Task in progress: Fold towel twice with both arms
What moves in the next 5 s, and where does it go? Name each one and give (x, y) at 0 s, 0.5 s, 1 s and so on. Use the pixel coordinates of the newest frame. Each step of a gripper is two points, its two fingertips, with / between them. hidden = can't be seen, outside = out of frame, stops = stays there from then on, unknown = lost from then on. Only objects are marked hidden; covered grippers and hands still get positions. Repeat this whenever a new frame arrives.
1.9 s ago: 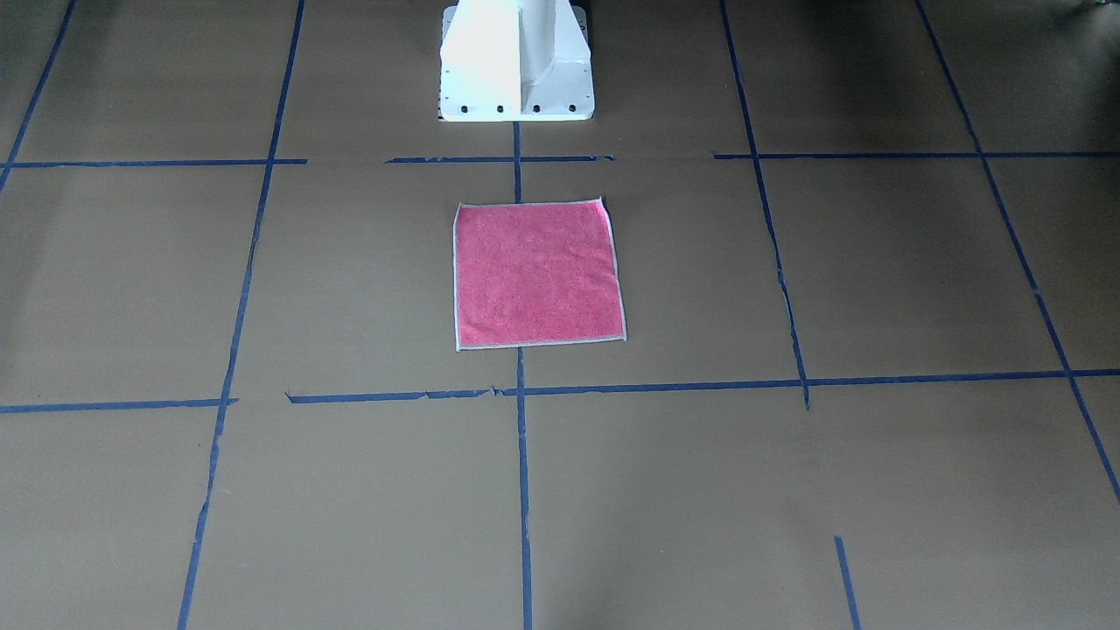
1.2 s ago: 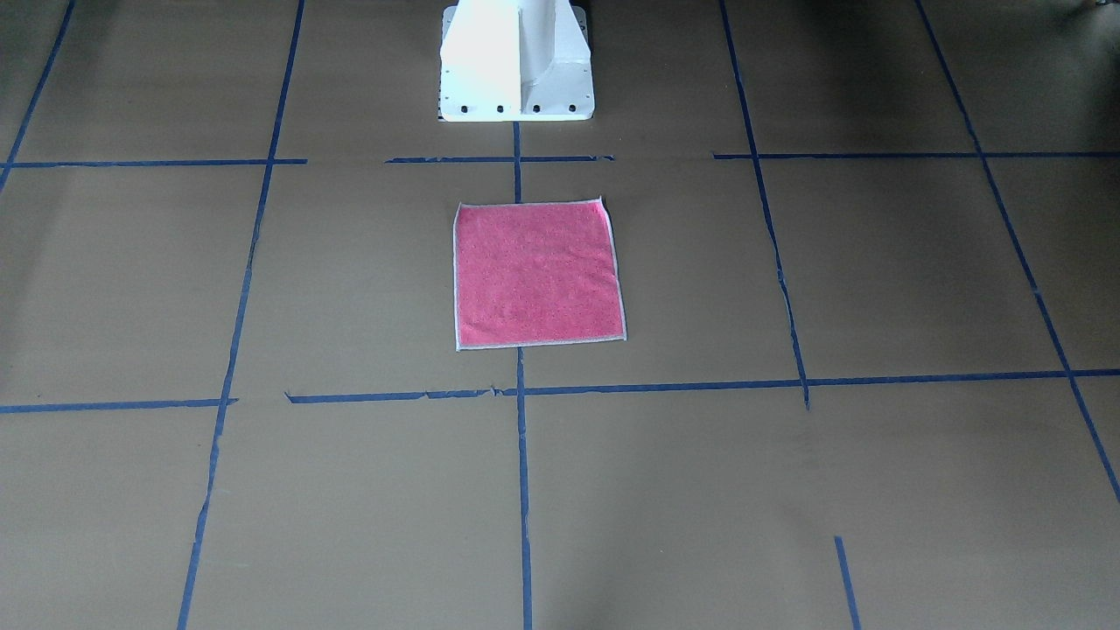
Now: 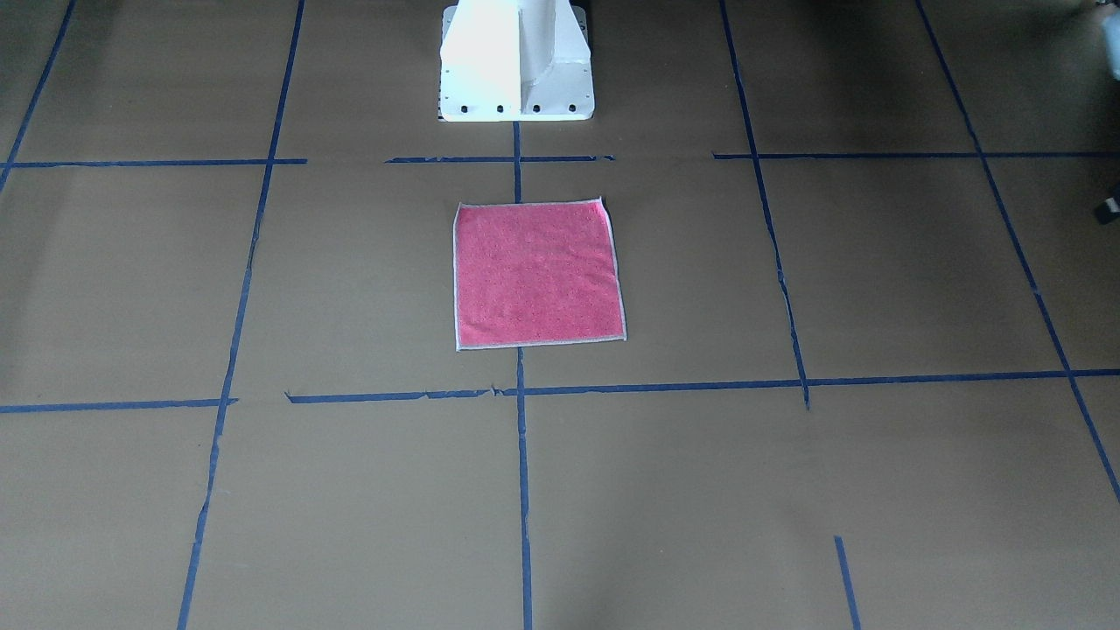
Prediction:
robot's left gripper: outside/(1096, 221) (941, 218)/(882, 230) (727, 208)/(670, 223) (653, 210)/(601, 225) (628, 208)/(588, 220) (616, 214)/(588, 222) (610, 215)/(586, 222) (609, 213)/(588, 219) (601, 216)/(599, 216) (595, 208)/(595, 208) (594, 209)/(593, 209)
robot's right gripper: outside outside outside (68, 289)/(3, 294) (178, 281)/(116, 283) (200, 277)/(139, 278) (202, 273)/(141, 275) (202, 269)/(141, 271) (204, 266)/(143, 269) (280, 263)/(220, 263) (431, 230)/(375, 227)

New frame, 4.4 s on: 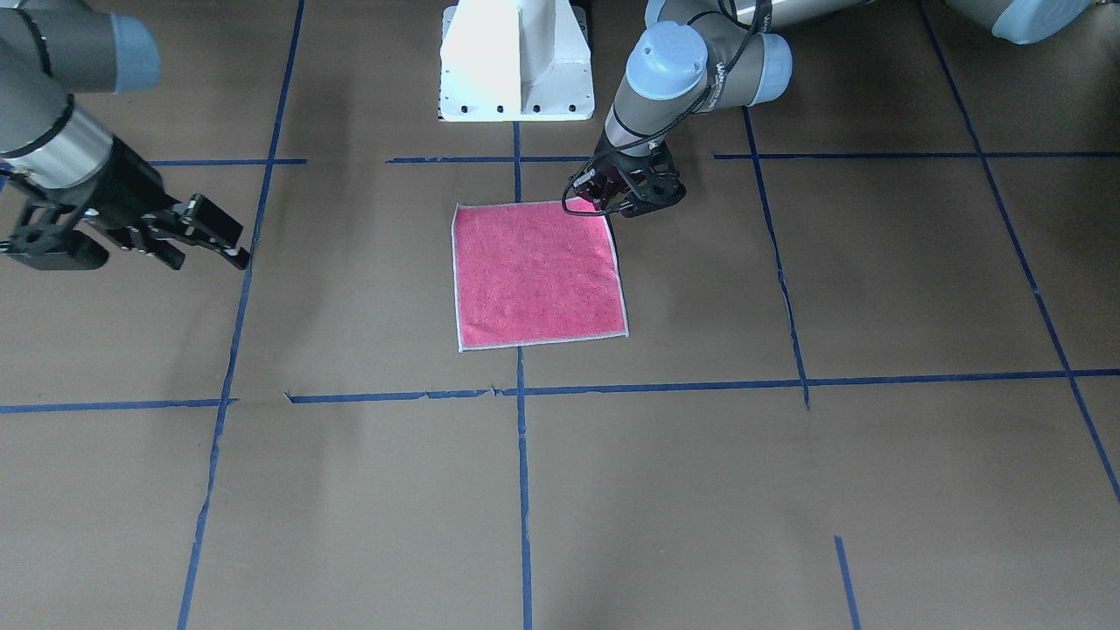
pink and gray towel: (539, 275) (539, 275) (539, 275) (539, 275) (539, 275) (539, 275) (539, 278) (539, 282) (539, 288) (541, 300) (542, 310)
robot's left gripper: (596, 209)/(596, 209) (594, 208)/(593, 209) (596, 212)/(595, 212) (596, 212)/(596, 212) (597, 212)/(596, 212) (598, 213)/(597, 213) (597, 212)/(596, 213) (597, 215)/(596, 215) (605, 230)/(605, 230) (617, 261)/(617, 261) (627, 296)/(623, 298)
robot's right gripper: (249, 264)/(189, 265) (407, 239)/(351, 236) (479, 213)/(425, 208) (490, 221)/(445, 215) (482, 221)/(447, 216) (472, 219)/(450, 215) (462, 215)/(461, 215) (461, 225)/(460, 225) (458, 250)/(458, 250) (461, 282)/(461, 282) (466, 325)/(464, 324)

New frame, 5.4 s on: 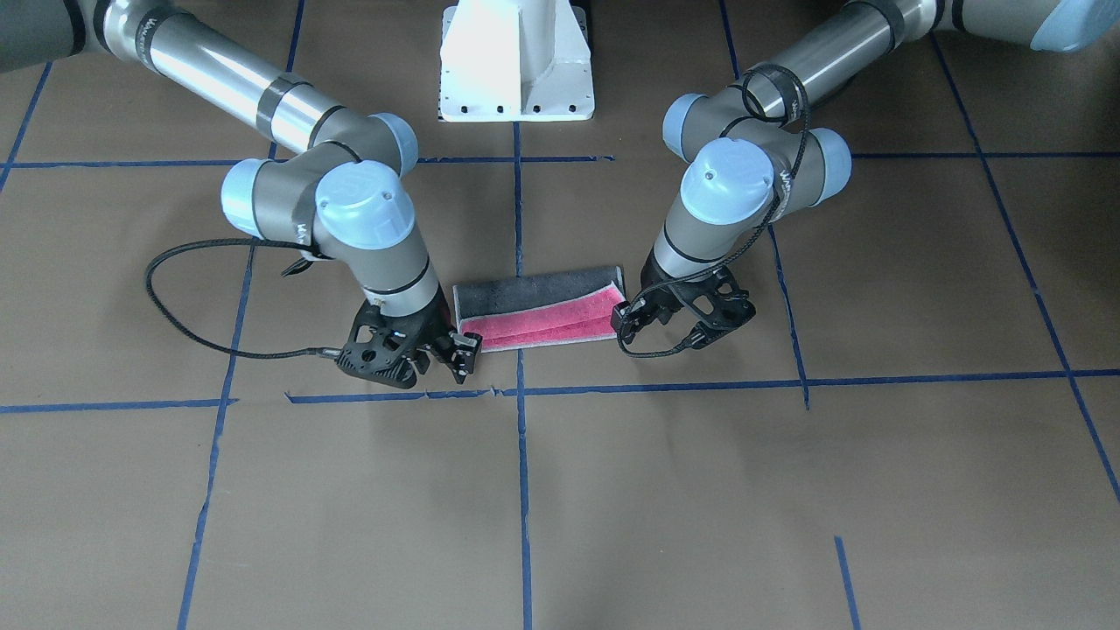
pink and gray towel: (541, 310) (541, 310) (541, 310) (541, 310) (541, 310) (541, 310) (541, 310) (541, 310) (540, 310) (532, 309) (518, 309)
robot's left gripper: (654, 327)/(629, 340) (647, 288)/(600, 314) (617, 248)/(578, 274) (611, 254)/(584, 271) (624, 266)/(600, 283) (627, 270)/(605, 286) (622, 270)/(601, 284) (609, 274)/(607, 275) (602, 272)/(602, 272) (573, 268)/(573, 268) (542, 265)/(541, 265)
robot's right gripper: (461, 376)/(431, 369) (434, 394)/(372, 379) (369, 384)/(300, 370) (318, 365)/(246, 355) (300, 353)/(228, 344) (293, 353)/(221, 343) (285, 354)/(213, 345) (281, 354)/(209, 344) (263, 340)/(190, 332) (236, 321)/(164, 315) (204, 308)/(132, 304)

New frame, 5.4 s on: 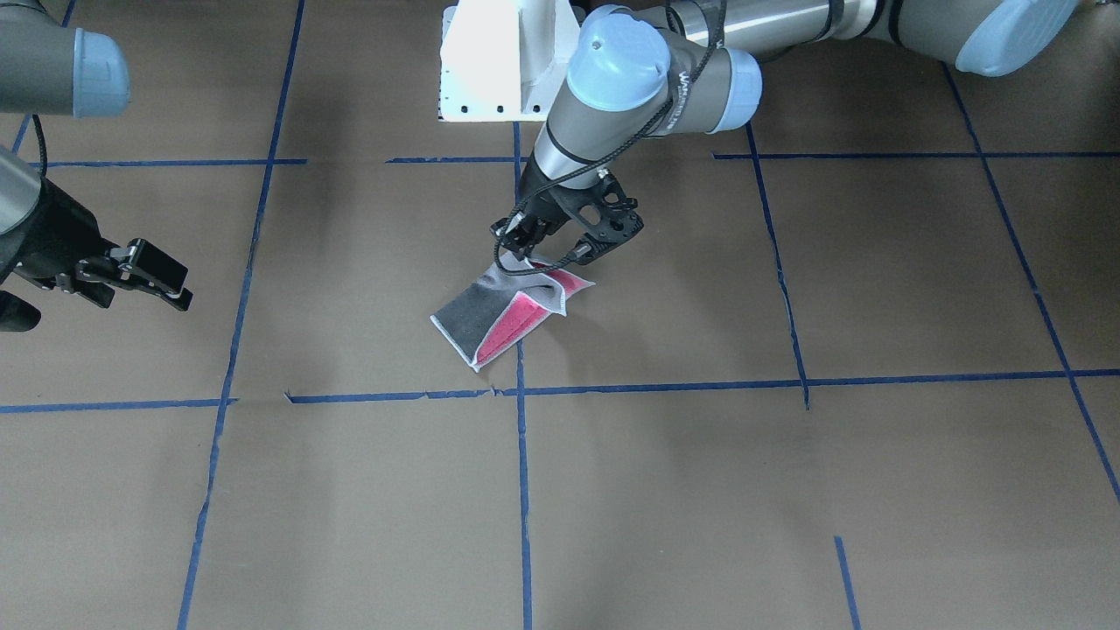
pink and gray towel: (507, 308) (479, 318) (469, 323) stops
robot's left gripper: (511, 258)/(510, 258) (438, 288)/(438, 288) (438, 306)/(438, 306) (432, 333)/(432, 333) (417, 343)/(416, 344) (436, 322)/(384, 351) (521, 308)/(465, 338) (720, 275)/(662, 293) (953, 253)/(896, 260) outside/(1083, 244) outside
robot's right gripper: (185, 303)/(112, 302) (176, 302)/(103, 302) (175, 302)/(102, 301) (172, 296)/(100, 295) (171, 295)/(99, 294) (171, 295)/(99, 294) (147, 288)/(73, 289) (10, 260)/outside outside outside outside

